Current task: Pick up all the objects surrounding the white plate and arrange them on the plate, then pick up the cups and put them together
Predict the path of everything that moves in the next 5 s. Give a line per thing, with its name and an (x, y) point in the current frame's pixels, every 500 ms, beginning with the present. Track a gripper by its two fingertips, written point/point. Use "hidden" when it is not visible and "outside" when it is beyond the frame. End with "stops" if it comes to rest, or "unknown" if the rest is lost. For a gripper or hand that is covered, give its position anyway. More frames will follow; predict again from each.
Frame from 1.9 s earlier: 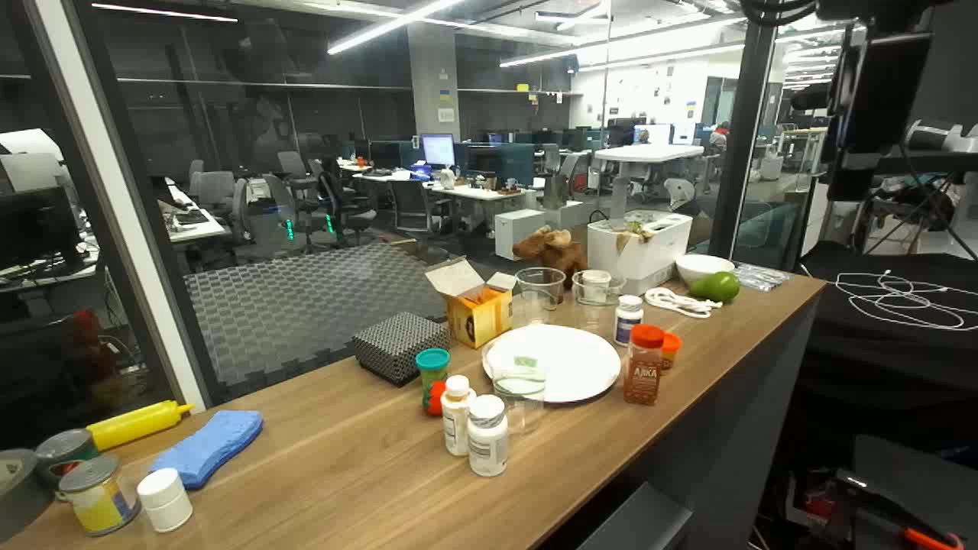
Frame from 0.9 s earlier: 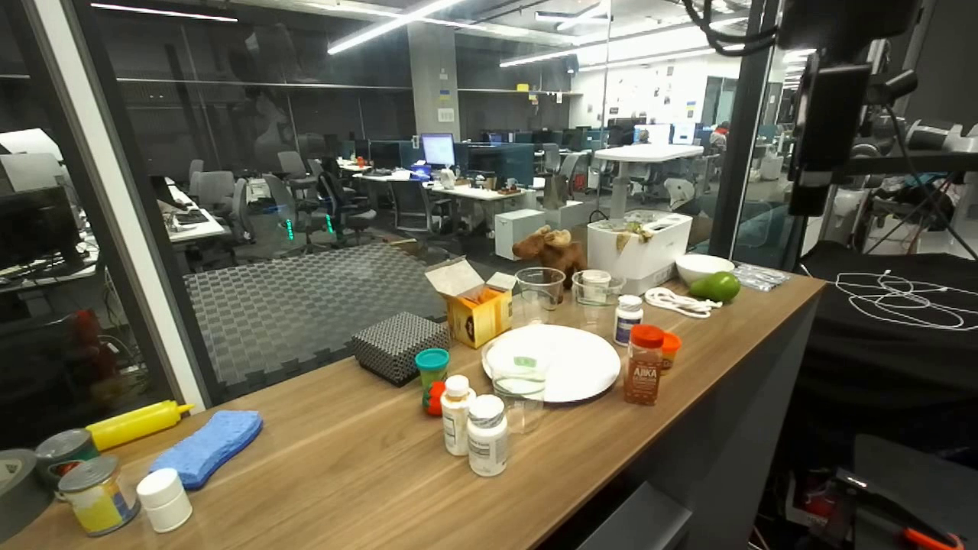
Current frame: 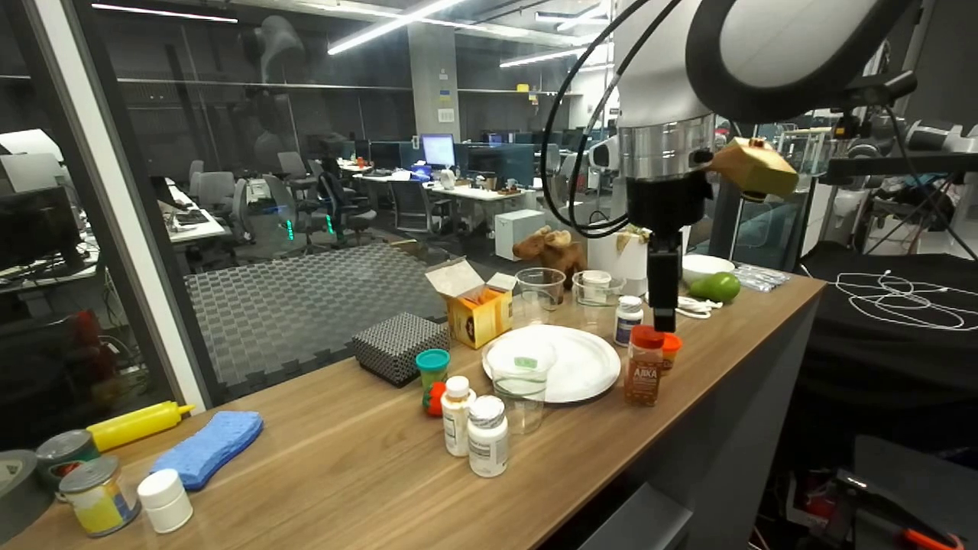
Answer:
spice bottle with red cap: (643, 365) (643, 365) (643, 365) (642, 363) (640, 352) (630, 313) (583, 310) (544, 320) (518, 325) stops
gripper: (666, 291)/(665, 328) (649, 308)/(650, 342) (647, 323)/(648, 357) (650, 335)/(650, 353) (649, 331)/(648, 348) (647, 283)/(639, 295) (600, 278)/(580, 290) (550, 305)/(525, 315) (531, 300)/(506, 309) (530, 312)/(505, 320) (528, 306)/(497, 313)

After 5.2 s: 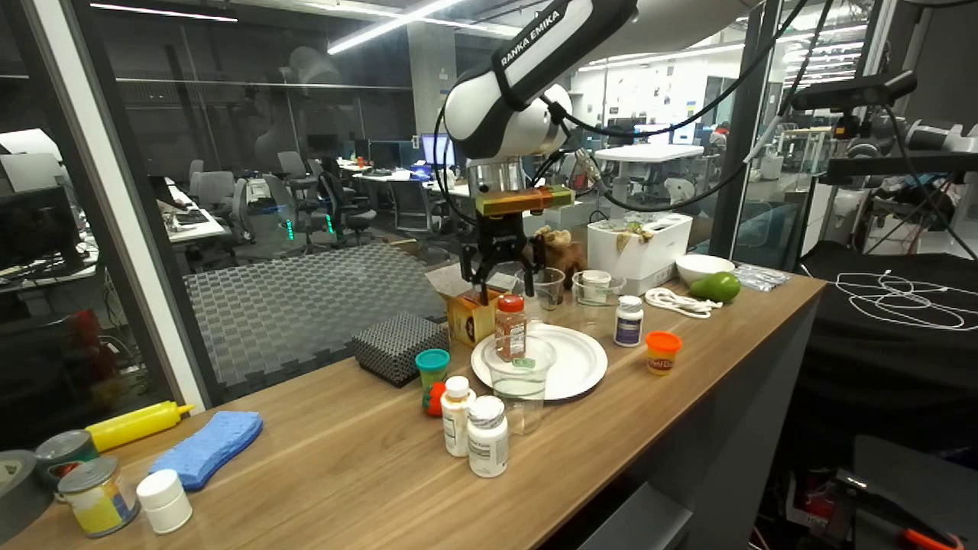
clear plastic cup: (520, 385) (520, 385) (520, 385) (520, 385) (520, 385) (520, 385) (515, 385) (508, 370) (501, 350) (520, 256) (546, 232)
gripper: (530, 297)/(489, 306) (538, 261)/(486, 270) (567, 260)/(506, 267) (578, 330)/(515, 337) (584, 338)/(522, 344) (584, 357)/(523, 364) (553, 360)/(523, 362) (538, 368)/(535, 368) (533, 345)/(530, 345) (549, 245)/(546, 244) (576, 221)/(573, 220)

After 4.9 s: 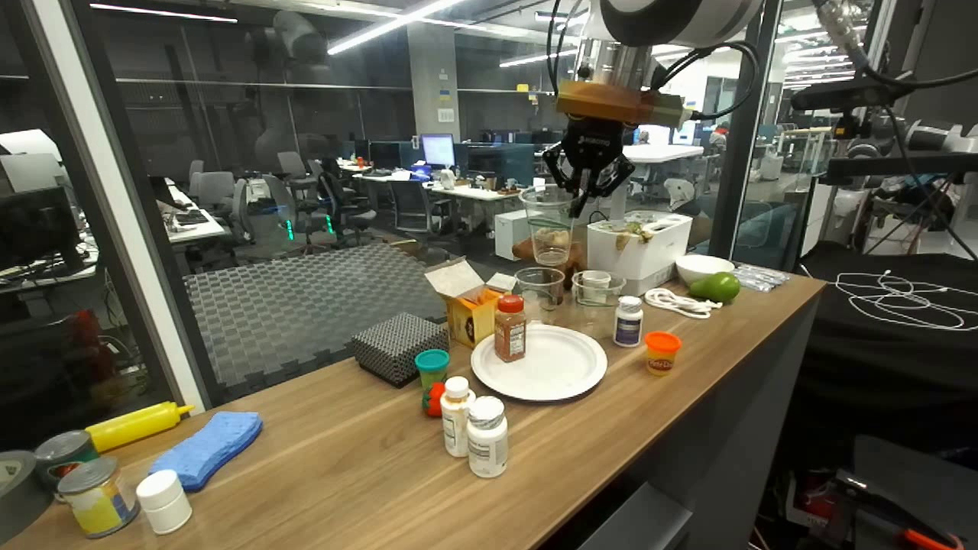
clear plastic cup: (549, 226) (541, 248) (538, 249) (536, 270) (535, 292) stops
gripper: (577, 217)/(574, 217) (565, 239)/(562, 239) (561, 241)/(559, 240) (557, 262)/(549, 260) (579, 262)/(544, 252) (610, 248)/(565, 238) (644, 252)/(593, 246) (657, 262)/(602, 257) (657, 281)/(603, 275) (650, 287)/(599, 281) (646, 295)/(597, 288)

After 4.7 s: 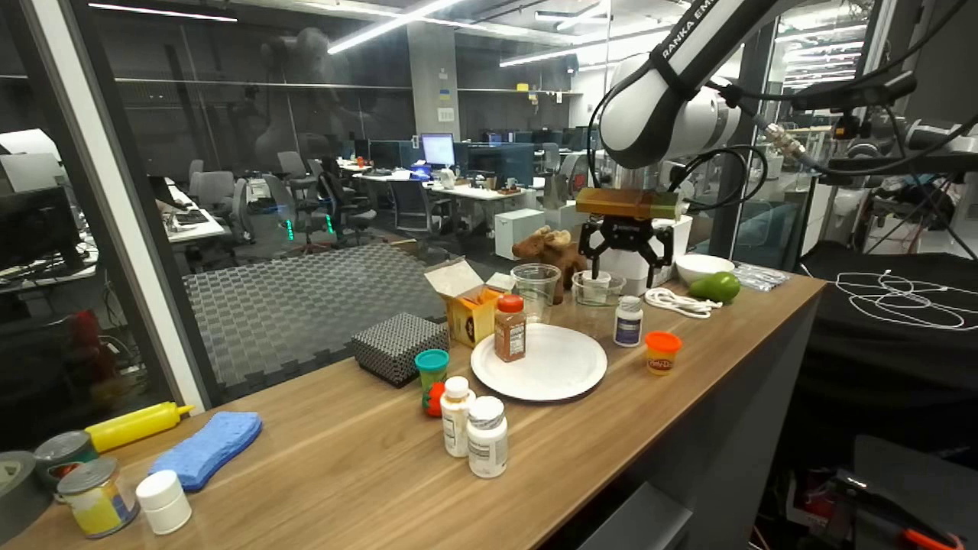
clear plastic cup: (596, 301) (594, 301) (593, 296) (594, 283) (594, 271) (582, 249) (556, 217) (537, 212) (531, 233) (531, 247) (533, 270)
gripper: (648, 287)/(598, 280) (641, 300)/(597, 293) (624, 295)/(608, 292) (612, 287)/(609, 287) (613, 274)/(610, 273) (625, 226)/(622, 225) (592, 184)/(589, 182) (559, 205)/(556, 203) (554, 223)/(551, 222) (554, 236)/(551, 235) (560, 246)/(544, 238)

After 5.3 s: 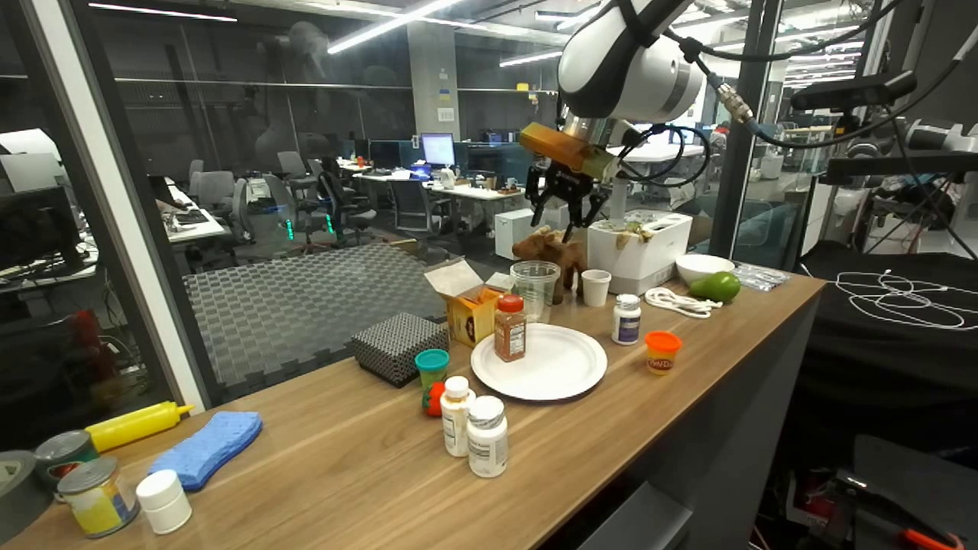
white pill bottle with blue label: (627, 319) (627, 319) (627, 319) (627, 319) (627, 319) (627, 319) (627, 319) (627, 319) (631, 319) (624, 297) (607, 293)
gripper: (565, 242)/(537, 228) (611, 233)/(561, 225) (636, 242)/(583, 246) (638, 242)/(584, 247) (638, 259)/(590, 268) (639, 283)/(593, 293) (651, 291)/(605, 299) (649, 304)/(606, 310) (645, 309)/(621, 313) (650, 293)/(625, 296) (617, 274)/(591, 278)

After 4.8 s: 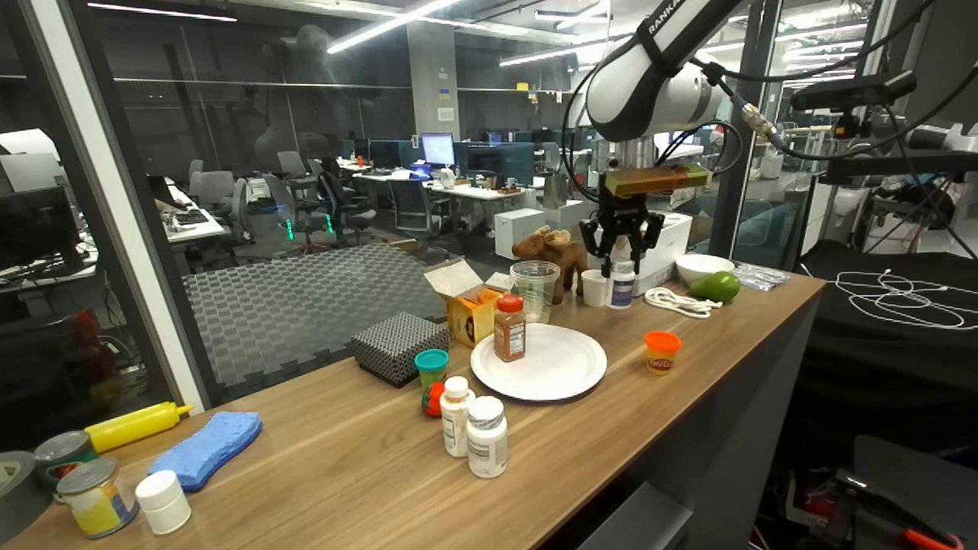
white pill bottle with blue label: (620, 284) (588, 305) (559, 324) (555, 326) stops
gripper: (635, 274)/(610, 278) (590, 289)/(564, 295) (571, 312)/(545, 318) (566, 310)/(540, 314) (566, 314)/(539, 317) (576, 305)/(528, 309) (578, 269)/(529, 271) (559, 235)/(506, 242) (560, 264)/(506, 281) (633, 274)/(580, 291) (673, 301)/(619, 313)

